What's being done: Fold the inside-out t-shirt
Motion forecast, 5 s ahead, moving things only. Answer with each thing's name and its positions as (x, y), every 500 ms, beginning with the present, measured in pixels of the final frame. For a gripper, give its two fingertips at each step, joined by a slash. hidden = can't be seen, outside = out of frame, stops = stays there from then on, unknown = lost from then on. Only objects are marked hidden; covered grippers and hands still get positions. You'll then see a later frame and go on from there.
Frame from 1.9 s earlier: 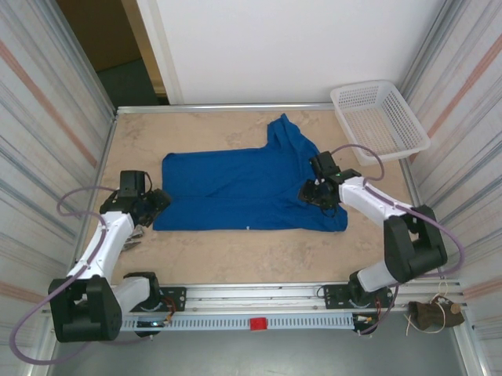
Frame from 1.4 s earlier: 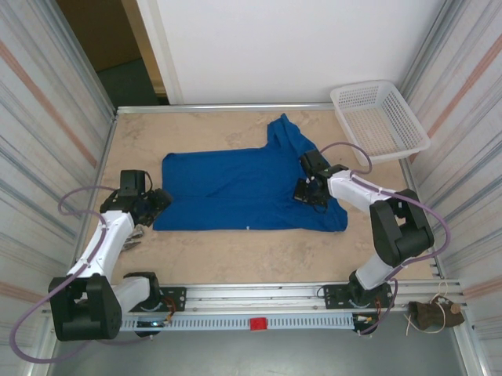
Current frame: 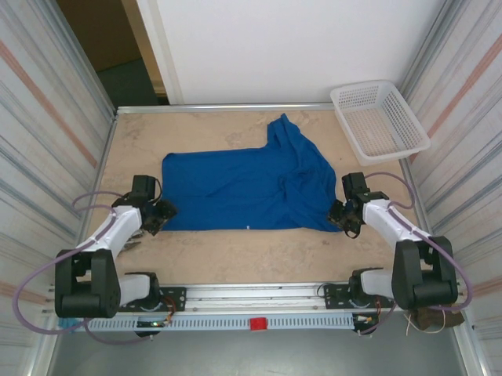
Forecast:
blue t-shirt: (257, 186) (260, 187) (264, 193) (263, 196) (263, 196) (263, 196) (263, 196) (262, 193) (259, 184) (257, 187) (256, 195)
robot's left gripper: (162, 225)/(173, 214) (167, 221)/(167, 221) (163, 224)/(166, 221) (153, 171)/(166, 162) (170, 153)/(183, 152) (179, 154)/(179, 154) (180, 153)/(180, 153) (179, 152)/(179, 151) (172, 147)/(172, 147) (170, 152)/(170, 152) (163, 170)/(163, 170)
robot's right gripper: (331, 220)/(336, 223) (346, 219)/(346, 219) (353, 224)/(358, 231) (341, 181)/(351, 190) (309, 124)/(321, 131) (299, 118)/(311, 124) (292, 123)/(302, 128) (299, 126)/(299, 126) (312, 103)/(312, 103) (306, 131)/(306, 131) (311, 163)/(311, 163)

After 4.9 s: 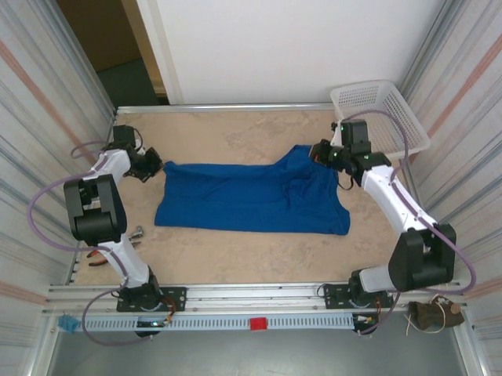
robot's left gripper: (162, 168)/(162, 168) (164, 179)/(164, 179) (164, 179)/(164, 179) (164, 179)/(164, 179) (164, 179)/(164, 179) (164, 177)/(164, 177) (164, 176)/(164, 176) (164, 177)/(164, 177) (164, 177)/(164, 177) (165, 175)/(165, 175) (154, 175)/(162, 166)
robot's right gripper: (312, 152)/(312, 152) (315, 199)/(326, 203) (298, 181)/(307, 184) (298, 183)/(298, 183) (290, 178)/(290, 178) (292, 203)/(304, 206) (306, 203)/(317, 207) (313, 209)/(313, 209) (309, 217)/(318, 219) (277, 203)/(282, 203) (283, 214)/(293, 214)

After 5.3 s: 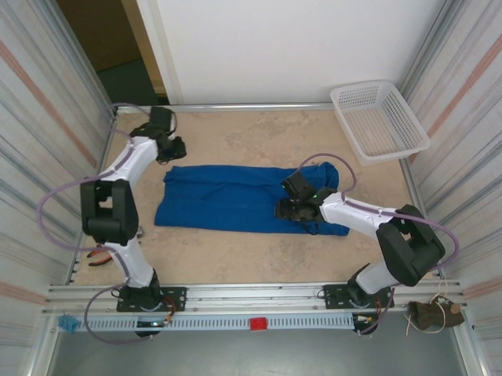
robot's left gripper: (174, 154)/(180, 153) (174, 164)/(178, 165) (173, 167)/(179, 169) (174, 170)/(177, 171) (171, 162)/(171, 162) (157, 165)/(165, 158) (178, 158)/(185, 158) (173, 165)/(178, 167) (169, 164)/(179, 167) (175, 159)/(181, 161) (174, 168)/(177, 168)
robot's right gripper: (281, 211)/(295, 212) (300, 189)/(313, 194) (301, 194)/(314, 201) (302, 194)/(314, 200) (304, 192)/(316, 200) (306, 191)/(317, 200) (306, 192)/(317, 200) (307, 191)/(317, 200) stops

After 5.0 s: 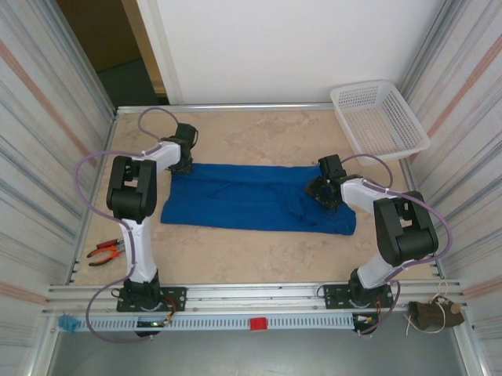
robot's left gripper: (174, 167)/(177, 168) (175, 165)/(175, 165) (165, 160)/(173, 155) (207, 195)/(217, 190) (206, 198)/(216, 191) (201, 175)/(213, 170) (203, 197)/(214, 191) stops
robot's right gripper: (310, 192)/(321, 200) (312, 192)/(323, 200) (316, 193)/(327, 202) (305, 189)/(318, 196) (314, 216)/(327, 224) (317, 184)/(330, 193) (311, 219)/(321, 225) (307, 223)/(313, 227) (318, 227)/(318, 227) (311, 226)/(320, 234) (309, 226)/(314, 230)

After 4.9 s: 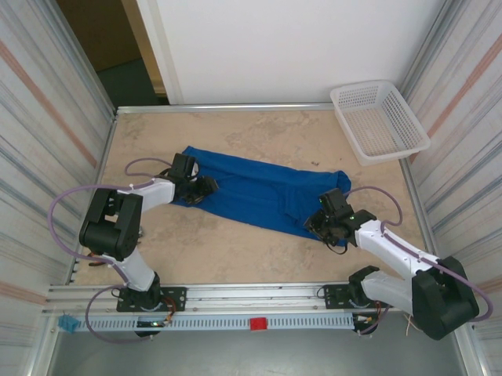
robot's left gripper: (205, 195)/(215, 189) (205, 195)/(215, 189) (204, 194)/(215, 188) (263, 200)/(274, 199) (275, 211)/(284, 211) (281, 212)/(281, 212) (262, 206)/(274, 206) (210, 198)/(221, 194) (208, 216)/(218, 211) (201, 186)/(214, 182) (203, 187)/(216, 183)
robot's right gripper: (308, 226)/(315, 231) (315, 227)/(315, 227) (325, 232)/(332, 239) (322, 216)/(328, 222) (318, 221)/(323, 226) (319, 220)/(324, 225) (324, 218)/(329, 223) (303, 217)/(309, 221) (318, 217)/(324, 224) (341, 184)/(354, 199) (349, 194)/(365, 213)

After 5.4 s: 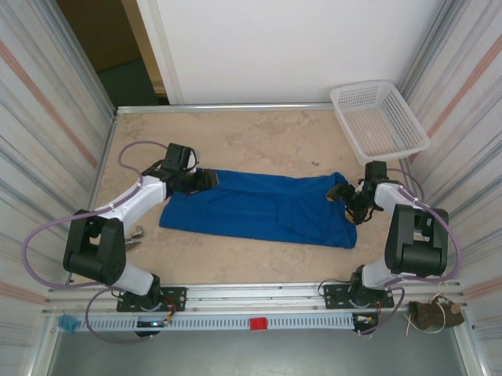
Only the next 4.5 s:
blue t-shirt: (260, 207) (260, 207) (260, 207) (260, 207) (276, 210) (271, 211) (251, 211) (237, 211) (224, 211) (221, 211)
robot's left gripper: (203, 186)/(215, 182) (204, 186)/(216, 182) (204, 186)/(216, 182) (198, 189)/(211, 185) (216, 215)/(229, 212) (201, 187)/(214, 183) (187, 185)/(200, 180) (175, 171)/(186, 164) (162, 157)/(172, 148) (199, 192)/(211, 186)
robot's right gripper: (329, 199)/(345, 215) (333, 200)/(350, 215) (319, 200)/(337, 210) (325, 207)/(325, 208) (352, 202)/(352, 202) (331, 199)/(331, 199) (290, 188)/(290, 188) (227, 192)/(227, 192) (182, 198)/(199, 199) (261, 187)/(278, 192)

